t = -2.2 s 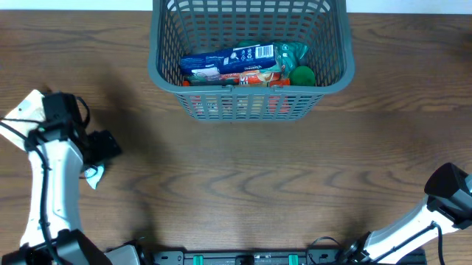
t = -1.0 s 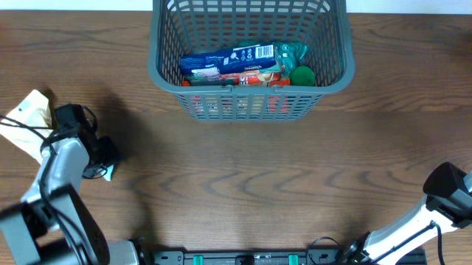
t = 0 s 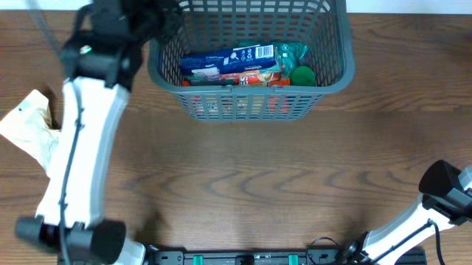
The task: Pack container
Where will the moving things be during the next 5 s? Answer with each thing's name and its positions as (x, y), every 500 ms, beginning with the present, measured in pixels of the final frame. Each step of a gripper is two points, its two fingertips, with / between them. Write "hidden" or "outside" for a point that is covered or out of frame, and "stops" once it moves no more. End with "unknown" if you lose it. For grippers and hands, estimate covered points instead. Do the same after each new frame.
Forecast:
small light teal packet: hidden (233, 28) hidden (198, 52) stops
cream white pouch: (39, 134) (39, 134) (39, 134) (39, 134) (39, 134) (39, 134) (39, 134) (39, 134) (40, 134) (43, 132) (47, 128)
robot's left gripper: outside (214, 27)/(216, 31) (207, 22)/(222, 57) outside/(156, 2) outside (11, 142)/(39, 114) (30, 147)/(60, 126) (30, 143)/(60, 123) (35, 144)/(62, 124) (44, 140)/(69, 120) (48, 136)/(65, 123)

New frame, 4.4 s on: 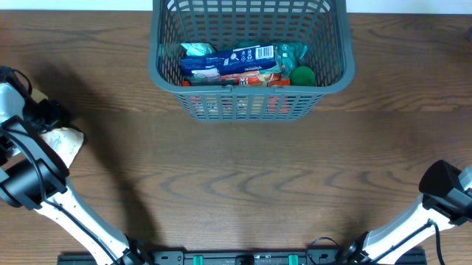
cream white pouch: (42, 132) (46, 129) (50, 126) (99, 107) (159, 84) (220, 61) (226, 61) (221, 66) (220, 68) stops
robot's left gripper: (42, 141)/(67, 122) (46, 138)/(66, 122) (60, 129)/(62, 127) (70, 24)/(75, 23) outside (231, 50)/(232, 54) (216, 35)/(228, 71) (83, 22)/(135, 43) (88, 94)/(138, 106) (93, 146)/(141, 152) (97, 154)/(144, 159)
robot's right gripper: outside outside outside outside outside outside outside outside/(428, 2) (358, 24)/(408, 26) (324, 78)/(378, 73) (314, 129)/(360, 123)

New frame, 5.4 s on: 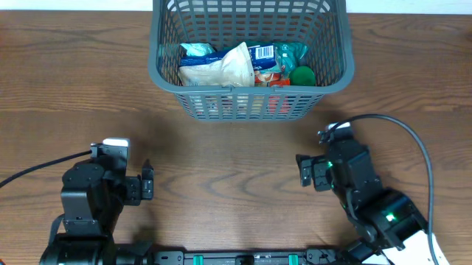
robot's left gripper: (102, 157)/(146, 162) (102, 157)/(147, 162) (102, 157)/(147, 162) (102, 157)/(147, 162) (102, 157)/(147, 162) (102, 157)/(147, 162) (102, 157)/(147, 162) (103, 160)/(147, 164) (123, 145)/(166, 154) (138, 144)/(177, 157) (138, 144)/(177, 157)
robot's right gripper: (303, 156)/(343, 149) (302, 158)/(342, 151) (315, 140)/(356, 138) (331, 145)/(371, 144) (328, 151)/(369, 146) (325, 152)/(365, 146) stops

